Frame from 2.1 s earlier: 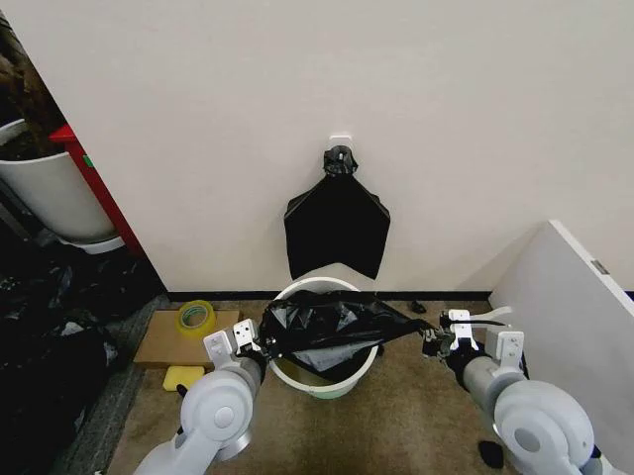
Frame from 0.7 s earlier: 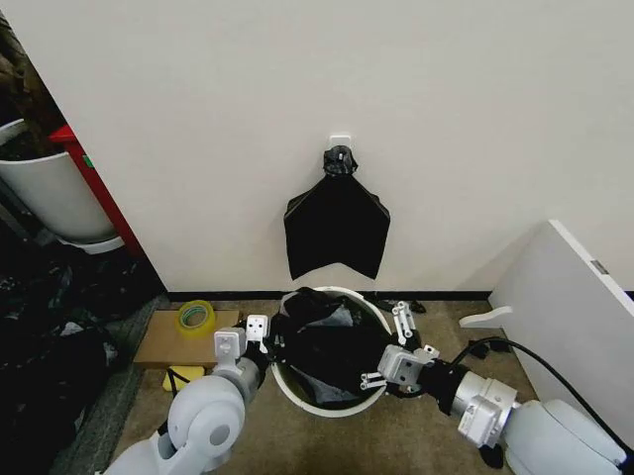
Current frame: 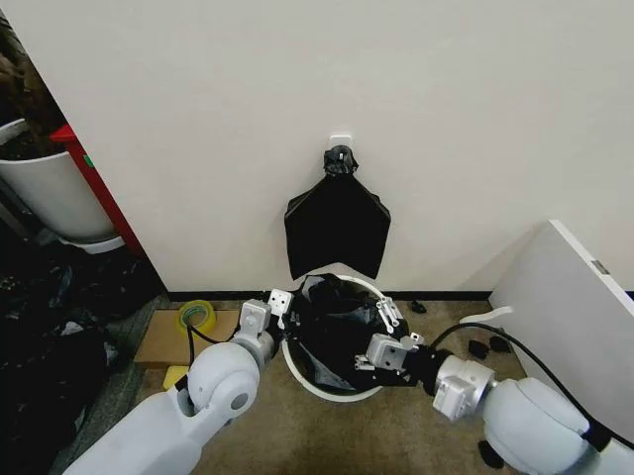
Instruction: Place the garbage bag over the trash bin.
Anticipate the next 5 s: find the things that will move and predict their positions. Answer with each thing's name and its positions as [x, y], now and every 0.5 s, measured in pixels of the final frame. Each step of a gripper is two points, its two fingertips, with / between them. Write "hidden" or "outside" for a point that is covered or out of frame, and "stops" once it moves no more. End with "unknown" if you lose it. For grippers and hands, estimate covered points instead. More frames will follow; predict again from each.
black garbage bag: [343, 336] [343, 338] [338, 341] [333, 343] [334, 338] [336, 332] [335, 330] [336, 331] [334, 327] [332, 328] [331, 332]
pale green trash bin: [340, 338] [340, 341] [335, 348] [331, 354] stops
robot's left gripper: [297, 306]/[298, 306] [298, 308]/[299, 308] [296, 311]/[296, 312] [290, 314]/[290, 315] [290, 314]/[290, 314] [295, 306]/[295, 306] [285, 298]/[285, 298] [286, 299]/[287, 299] [283, 304]/[283, 304] [280, 309]/[280, 309] [284, 311]/[284, 311]
robot's right gripper: [353, 299]/[338, 338] [342, 304]/[336, 321] [340, 313]/[340, 313] [347, 283]/[347, 283] [369, 275]/[369, 275] [388, 283]/[387, 283] [393, 303]/[392, 303] [396, 317]/[395, 317] [419, 292]/[409, 301] [435, 283]/[406, 294] [396, 314]/[368, 319]

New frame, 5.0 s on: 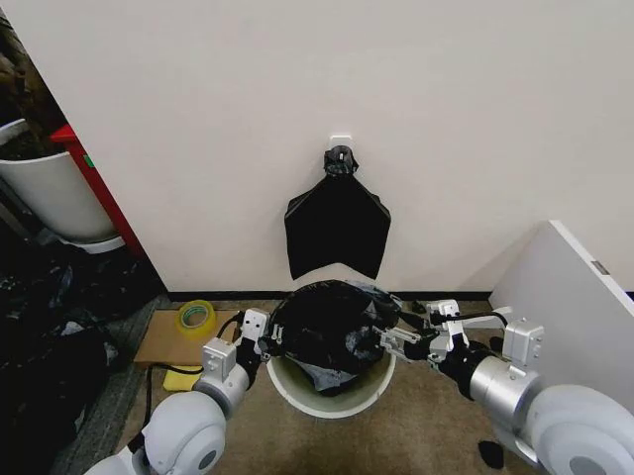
black garbage bag: [331, 332] [332, 326] [334, 320] [343, 314] [337, 314] [333, 317] [330, 314] [334, 322] [336, 321] stops
pale green trash bin: [331, 350] [330, 345] [330, 339] [334, 331] [332, 322] [329, 324] [326, 320] [330, 328] [333, 327] [335, 326] [338, 325]
robot's right gripper: [396, 314]/[368, 319] [385, 314]/[376, 315] [382, 312]/[382, 312] [415, 333]/[415, 333] [404, 357]/[404, 358] [394, 370]/[394, 370] [418, 361]/[401, 361] [422, 355]/[387, 360] [366, 345]/[336, 363] [338, 367]/[307, 395] [334, 357]/[303, 385]

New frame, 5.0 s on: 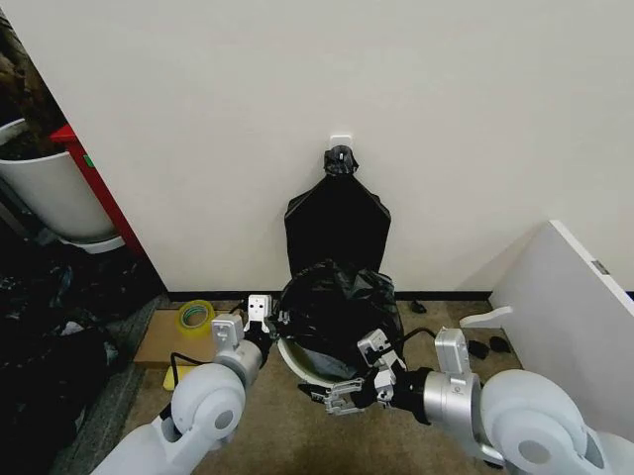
black garbage bag: [341, 320] [343, 321] [346, 321] [348, 319] [348, 317] [350, 312] [348, 308] [344, 305] [340, 303] [334, 308] [328, 314]
pale green trash bin: [338, 325] [341, 326] [344, 327] [346, 324] [347, 320] [351, 307] [348, 306] [342, 303] [339, 303] [333, 308] [326, 313]
robot's left gripper: [289, 304]/[289, 304] [293, 305]/[293, 305] [294, 305]/[294, 305] [295, 302]/[295, 302] [294, 300]/[294, 300] [299, 286]/[300, 286] [297, 290]/[297, 290] [288, 291]/[288, 291] [287, 294]/[287, 294] [284, 300]/[284, 300] [272, 298]/[272, 298]
robot's right gripper: [334, 357]/[303, 385] [340, 361]/[309, 385] [342, 361]/[316, 382] [336, 370]/[327, 377] [332, 371]/[332, 371] [322, 402]/[322, 402] [340, 388]/[340, 389] [352, 397]/[352, 397] [362, 387]/[361, 387] [374, 386]/[372, 388] [380, 377]/[360, 394]

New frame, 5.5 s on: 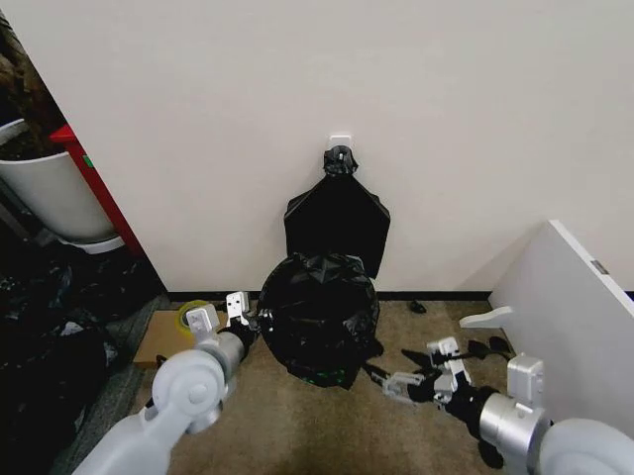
black garbage bag: [321, 320] [365, 324] [385, 329] [385, 334] [382, 337] [383, 345] [383, 347] [381, 349] [382, 355] [355, 326] [329, 321]
pale green trash bin: [319, 319] [364, 323] [384, 328] [384, 333] [382, 336] [383, 344] [383, 345] [381, 347] [382, 353] [355, 325] [328, 321]
robot's left gripper: [273, 307]/[273, 307] [303, 299]/[303, 299] [338, 303]/[338, 303] [335, 305]/[335, 305] [331, 303]/[331, 303] [334, 311]/[335, 311] [335, 311]/[335, 311] [331, 311]/[331, 311] [331, 313]/[331, 313] [318, 301]/[318, 301] [281, 303]/[281, 303]
robot's right gripper: [400, 354]/[366, 366] [390, 323]/[363, 334] [380, 328]/[373, 330] [363, 334]/[363, 335] [367, 333]/[367, 333] [358, 325]/[358, 325] [347, 329]/[347, 329] [346, 331]/[345, 331] [349, 343]/[349, 343] [350, 334]/[349, 334] [346, 319]/[326, 329]

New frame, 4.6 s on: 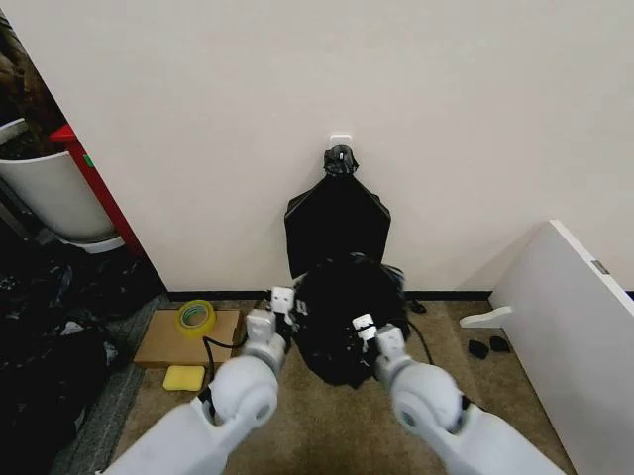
black garbage bag: [349, 319] [329, 324] [329, 342] [329, 333] stops
pale green trash bin: [349, 318] [328, 324] [328, 341] stops
robot's left gripper: [304, 292]/[304, 292] [277, 312]/[277, 312] [283, 331]/[284, 331] [284, 334]/[289, 332] [280, 336]/[302, 327] [263, 341]/[300, 337] [224, 331]/[273, 334] [177, 329]/[230, 327] [190, 329]/[242, 327] [194, 325]/[244, 324] [176, 322]/[226, 322]
robot's right gripper: [347, 329]/[343, 331] [350, 315]/[325, 327] [398, 307]/[358, 313] [404, 314]/[364, 316] [404, 315]/[364, 317] [429, 312]/[387, 309] [476, 327]/[424, 321] [482, 342]/[424, 336] [443, 345]/[388, 343] [438, 338]/[383, 338] [437, 326]/[383, 325]

